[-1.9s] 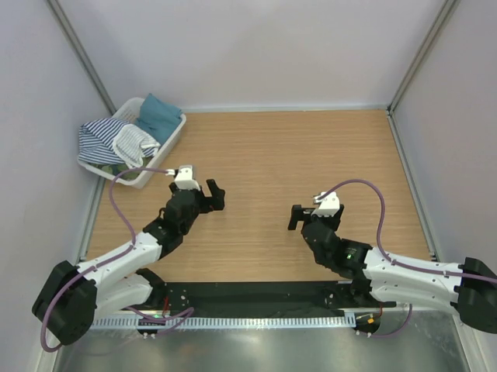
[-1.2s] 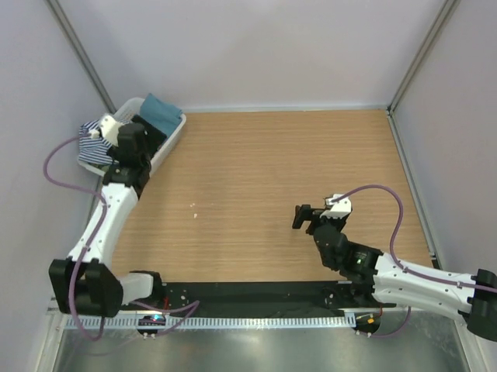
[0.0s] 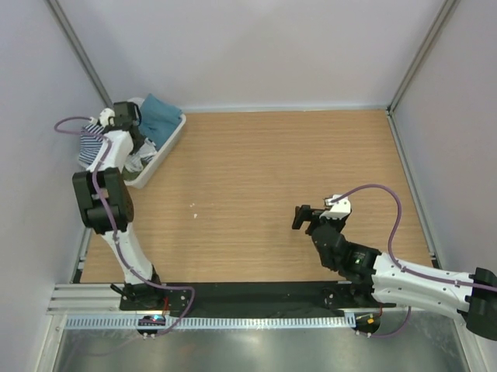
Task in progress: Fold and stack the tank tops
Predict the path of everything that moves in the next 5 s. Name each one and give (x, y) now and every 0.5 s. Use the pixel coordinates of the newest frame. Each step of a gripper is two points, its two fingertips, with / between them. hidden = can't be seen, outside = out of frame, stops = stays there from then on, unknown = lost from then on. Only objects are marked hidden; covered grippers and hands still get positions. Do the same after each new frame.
blue and white striped tank top: (116, 145) (147, 147) (181, 141) (255, 183) (162, 161) (183, 186) (235, 215) (235, 215) (235, 215) (238, 215) (256, 208)
robot's left gripper: (136, 148)/(136, 148) (144, 125)/(144, 125) (165, 82)/(165, 82) (250, 116)/(250, 116) (124, 97)/(124, 97) (255, 114)/(283, 106) (188, 156)/(216, 148) (192, 209)/(217, 205) (190, 228)/(215, 223) (194, 231)/(214, 228) (219, 214)/(219, 214)
robot's right gripper: (297, 207)/(325, 209) (297, 208)/(324, 209) (300, 206)/(327, 208) (307, 204)/(335, 208) (308, 204)/(335, 209) (309, 204)/(336, 209) (300, 207)/(321, 207) (295, 184)/(304, 185) (290, 190)/(299, 192) (301, 191)/(301, 191) (312, 190)/(312, 190)

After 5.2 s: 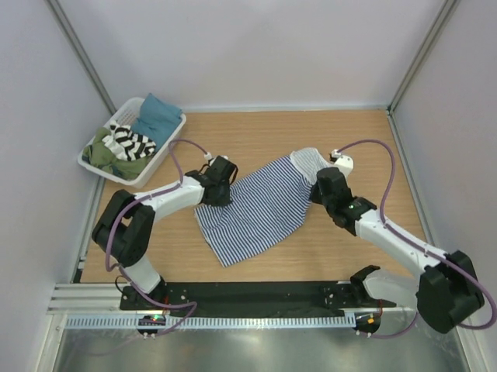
blue and white striped tank top: (262, 206) (259, 180) (259, 180) (259, 180) (260, 180) (262, 181) (265, 183) (264, 187) stops
robot's left gripper: (225, 204)/(225, 204) (223, 165)/(245, 163) (220, 198)/(240, 202) (213, 225)/(224, 227) (216, 220)/(227, 221) (224, 219)/(224, 219) (204, 190)/(204, 190) (203, 186)/(203, 186) stops
robot's right gripper: (314, 189)/(314, 189) (313, 156)/(313, 156) (310, 163)/(310, 163) (310, 163)/(310, 163) (310, 163)/(310, 163) (313, 170)/(313, 170) (327, 180)/(327, 180) (311, 163)/(317, 164) (305, 169)/(313, 171) (302, 174)/(309, 175) (298, 171)/(304, 172)

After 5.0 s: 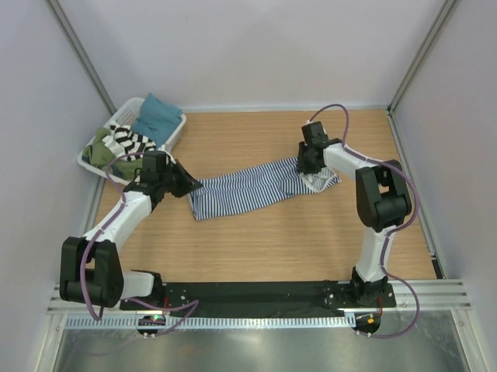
blue and white striped tank top: (262, 186) (262, 186) (262, 186) (262, 187) (264, 190) (264, 190) (264, 190) (273, 191) (283, 193) (277, 203) (273, 214)
robot's left gripper: (201, 185)/(201, 185) (201, 185)/(201, 185) (201, 185)/(201, 185) (201, 185)/(201, 185) (200, 186)/(200, 186) (200, 187)/(200, 187) (200, 186)/(200, 186) (198, 180)/(198, 180) (189, 178)/(189, 178) (182, 162)/(182, 162) (208, 172)/(208, 172)
robot's right gripper: (298, 172)/(304, 172) (297, 171)/(303, 171) (295, 167)/(302, 167) (293, 175)/(301, 175) (297, 179)/(307, 178) (298, 183)/(306, 183) (302, 183)/(302, 183) (308, 165)/(308, 165) (338, 164)/(338, 164) (348, 155)/(349, 155) (315, 164)/(316, 164)

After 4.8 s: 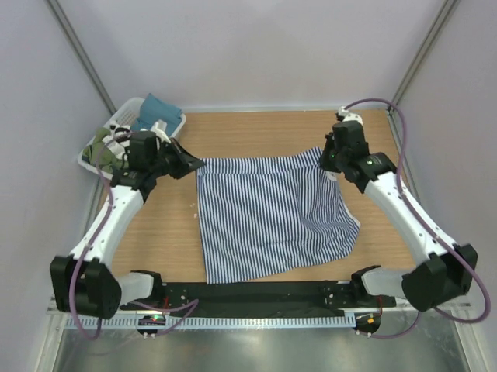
blue and white striped tank top: (273, 214) (276, 213) (276, 211) (276, 211) (276, 211) (276, 209) (272, 195) (273, 204) (274, 214) (274, 218) (273, 191)
robot's left gripper: (204, 163)/(204, 163) (212, 169)/(213, 167) (207, 169)/(216, 162) (202, 177)/(209, 172) (207, 175)/(211, 173) (208, 171)/(208, 171) (203, 153)/(203, 153) (187, 139)/(187, 139) (165, 173)/(165, 173) (191, 180)/(191, 180) (187, 123)/(187, 123)
robot's right gripper: (322, 160)/(322, 160) (309, 163)/(310, 163) (309, 159)/(310, 159) (309, 158)/(309, 158) (308, 158)/(309, 158) (310, 158)/(310, 158) (320, 150)/(320, 150) (338, 128)/(339, 128) (357, 161)/(358, 161) (339, 173)/(340, 173) (335, 103)/(335, 103)

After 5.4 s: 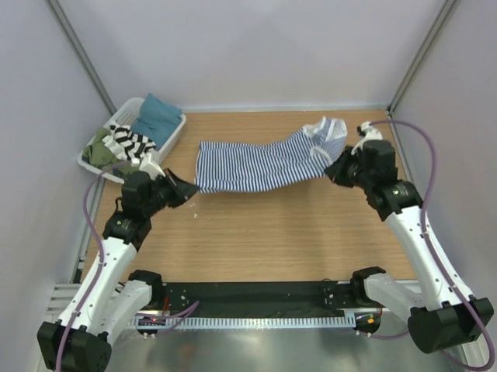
blue and white striped tank top: (271, 161) (272, 207) (274, 222) (274, 207) (276, 218) (268, 150) (267, 145) (269, 172) (268, 175) stops
robot's left gripper: (198, 186)/(198, 186) (197, 193)/(197, 193) (194, 195)/(194, 195) (174, 191)/(174, 191) (178, 186)/(178, 186) (199, 117)/(199, 117) (208, 175)/(209, 174) (191, 212)/(206, 204) (194, 213)/(210, 206) (200, 223)/(209, 219) (204, 232)/(210, 229)
robot's right gripper: (327, 170)/(328, 170) (327, 190)/(327, 190) (329, 191)/(329, 191) (351, 181)/(351, 181) (354, 177)/(354, 177) (321, 106)/(321, 106) (313, 158)/(315, 158) (317, 201)/(328, 206) (313, 196)/(324, 200) (318, 201)/(318, 201) (318, 202)/(318, 202)

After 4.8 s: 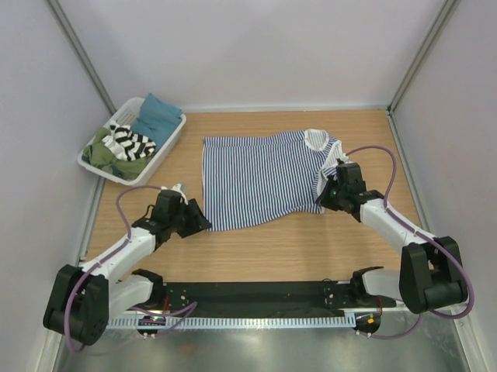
robot's left gripper: (201, 229)/(211, 225) (211, 231)/(211, 231) (209, 228)/(209, 228) (209, 209)/(209, 209) (205, 190)/(205, 190) (208, 186)/(208, 186) (208, 178)/(208, 178) (199, 181)/(211, 171) (196, 201)/(209, 192) (201, 205)/(211, 198) (210, 202)/(213, 200)
robot's right gripper: (318, 201)/(318, 201) (320, 207)/(320, 207) (325, 219)/(325, 219) (325, 196)/(325, 196) (320, 174)/(320, 174) (317, 170)/(317, 170) (315, 164)/(315, 164) (311, 160)/(324, 165) (318, 182)/(328, 185) (324, 185)/(326, 186) (324, 185)/(326, 185)

